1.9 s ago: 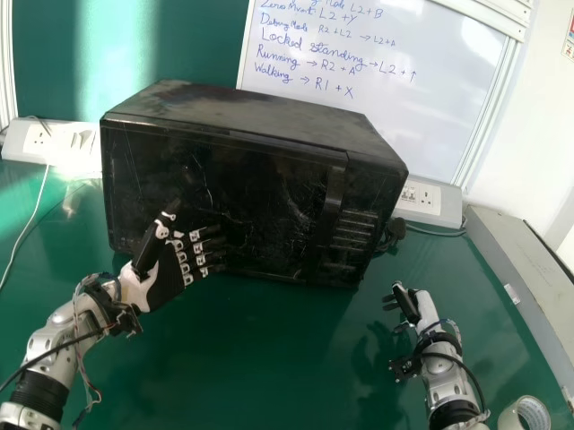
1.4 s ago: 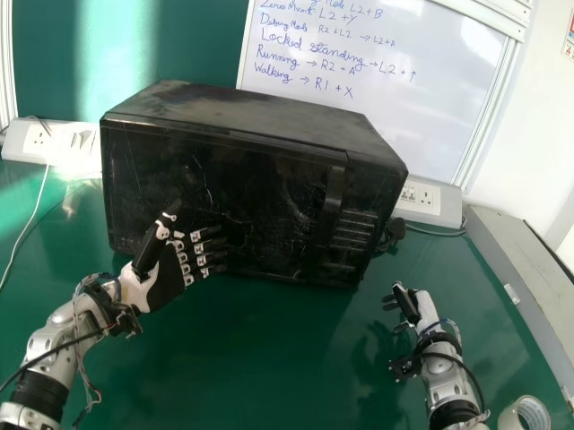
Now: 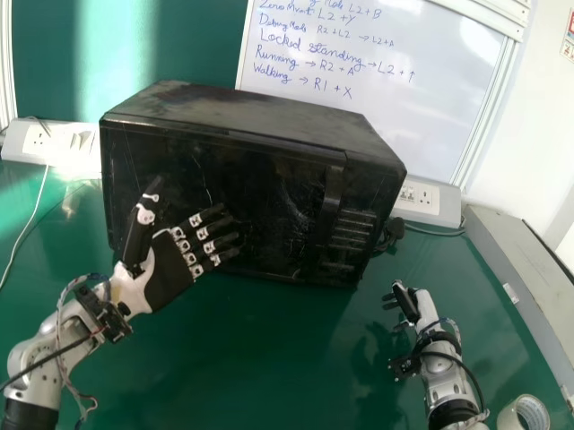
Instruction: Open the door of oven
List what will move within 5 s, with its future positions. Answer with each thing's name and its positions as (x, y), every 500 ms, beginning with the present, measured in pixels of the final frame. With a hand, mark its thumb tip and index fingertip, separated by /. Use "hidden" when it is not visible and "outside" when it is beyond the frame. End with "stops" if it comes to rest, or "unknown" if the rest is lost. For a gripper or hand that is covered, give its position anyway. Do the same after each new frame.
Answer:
left robot hand: (161, 176)/(223, 206) (160, 168)/(221, 195) (179, 166)/(229, 186) (200, 165)/(244, 183) (233, 180)/(264, 197) (259, 197)/(273, 210) (278, 203)/(282, 218) (293, 200)/(297, 219) (301, 204)/(306, 224) (310, 209)/(311, 229) (319, 213)/(316, 234)

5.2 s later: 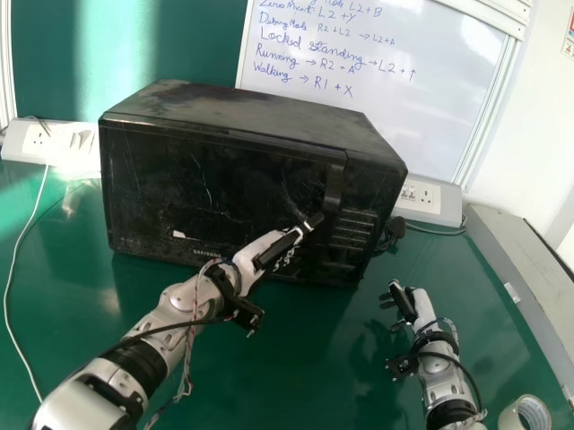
black microwave oven door: (219, 202) (220, 203) (222, 204) (224, 205) (229, 207) (231, 208) (230, 209) (231, 210) (232, 211) (225, 210) (217, 209)
left robot hand: (322, 215)/(318, 236) (328, 216)/(324, 239) (335, 218)/(329, 241) (340, 218)/(335, 243) (342, 216)/(341, 245) (344, 214)/(346, 248) (346, 213)/(348, 254) (348, 214)/(350, 260) (349, 214)/(352, 267) (340, 213)/(343, 266) (332, 212)/(333, 266)

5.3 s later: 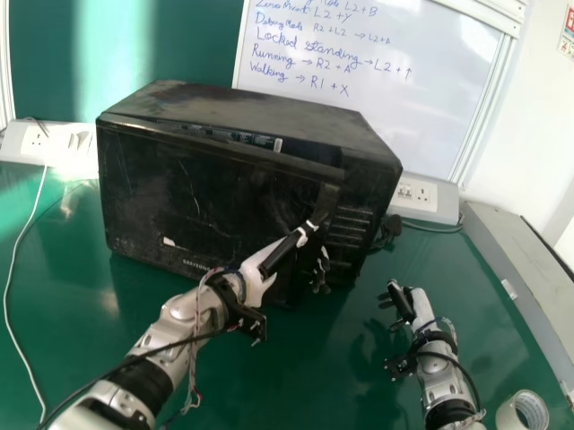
black microwave oven door: (213, 209) (205, 212) (196, 215) (188, 216) (184, 219) (172, 220) (165, 223) (164, 227) (160, 230) (153, 232) (144, 233)
left robot hand: (326, 211)/(327, 265) (318, 220)/(315, 279) (308, 228)/(300, 285) (298, 235)/(287, 291) (288, 245)/(276, 302) (267, 248)/(258, 305) (250, 255)/(244, 314) (238, 265)/(234, 326) (221, 274)/(216, 336) (202, 278)/(198, 342) (185, 279)/(183, 344)

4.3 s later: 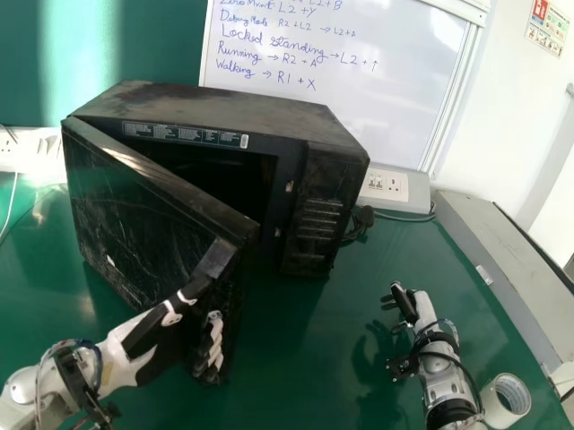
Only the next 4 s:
black microwave oven door: (156, 232) (149, 233) (131, 232) (111, 233) (93, 234) (78, 237) (55, 237) (38, 220) (27, 221)
left robot hand: (208, 278)/(203, 340) (193, 279)/(191, 343) (169, 279)/(169, 343) (135, 275)/(135, 344) (98, 269)/(98, 346) (57, 261)/(57, 343) (8, 246)/(9, 333) outside outside

